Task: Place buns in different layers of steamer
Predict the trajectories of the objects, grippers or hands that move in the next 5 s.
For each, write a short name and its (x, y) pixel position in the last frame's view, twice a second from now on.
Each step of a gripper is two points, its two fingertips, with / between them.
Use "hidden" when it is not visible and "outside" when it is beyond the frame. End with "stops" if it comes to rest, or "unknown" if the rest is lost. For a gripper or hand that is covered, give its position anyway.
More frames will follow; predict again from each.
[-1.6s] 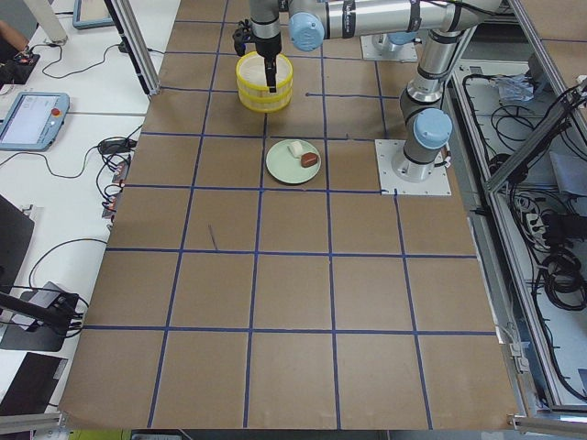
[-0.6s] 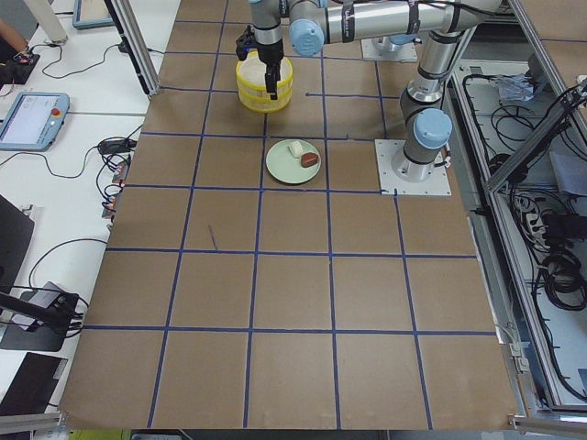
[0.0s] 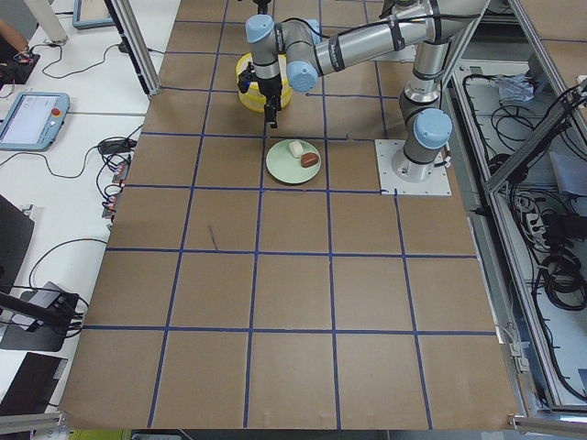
yellow steamer layer: (264, 74) (264, 74) (264, 74) (264, 74) (266, 53) (269, 30) hidden hidden hidden hidden hidden
robot's left gripper: (275, 127)/(279, 112) (274, 136)/(279, 120) (279, 142)/(284, 126) (284, 152)/(289, 136) (288, 155)/(292, 142) (288, 148)/(288, 147) (293, 151)/(294, 143) (296, 153)/(299, 137) (298, 154)/(301, 138) (300, 156)/(302, 145) (298, 151)/(298, 151)
robot's right gripper: (265, 36)/(266, 23) (264, 58)/(266, 44) (267, 61)/(268, 52) (268, 57)/(268, 56) (272, 46)/(272, 44) (271, 16)/(271, 14) outside outside stops

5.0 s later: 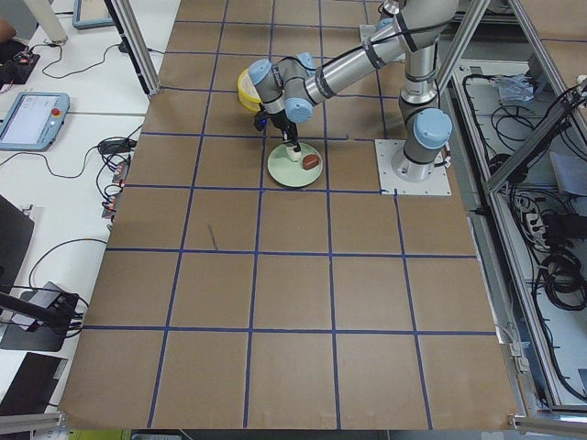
white bun: (293, 153) (278, 133) (263, 113) (260, 99) (262, 86) (264, 80) (264, 83) hidden hidden hidden hidden
robot's left gripper: (299, 152)/(299, 151) (282, 145)/(282, 145) (268, 122)/(268, 122) (259, 78)/(259, 77) (265, 76)/(265, 75) (268, 81)/(268, 70) (264, 100)/(268, 83) (288, 140)/(292, 123) (302, 163)/(304, 145) (305, 167)/(306, 149) (307, 168)/(308, 153)
robot's right gripper: outside outside outside outside outside outside outside outside (264, 39)/(265, 37) (266, 49)/(267, 47) (269, 54)/(269, 52)

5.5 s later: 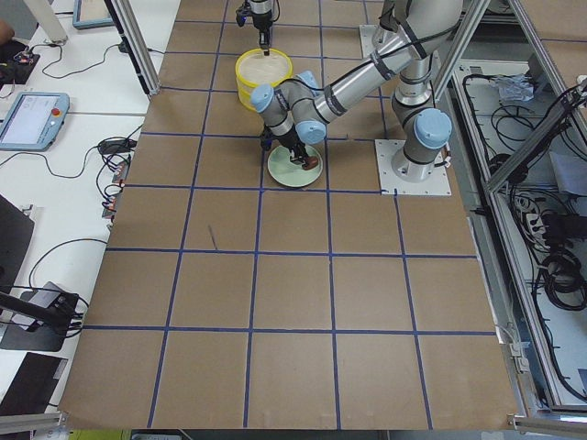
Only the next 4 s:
brown bun: (310, 162) (293, 134) (275, 105) (267, 86) (263, 71) (259, 68) (257, 79) stops
robot's left gripper: (307, 166)/(307, 160) (281, 143)/(282, 140) (270, 105)/(270, 104) (264, 77)/(263, 75) (260, 62)/(260, 60) (260, 67)/(254, 52) (255, 72)/(253, 52) (257, 84)/(261, 65) (267, 87)/(275, 71)
robot's right gripper: (268, 56)/(268, 54) (269, 57)/(269, 55) (270, 59)/(271, 55) (265, 46)/(267, 34) outside outside stops

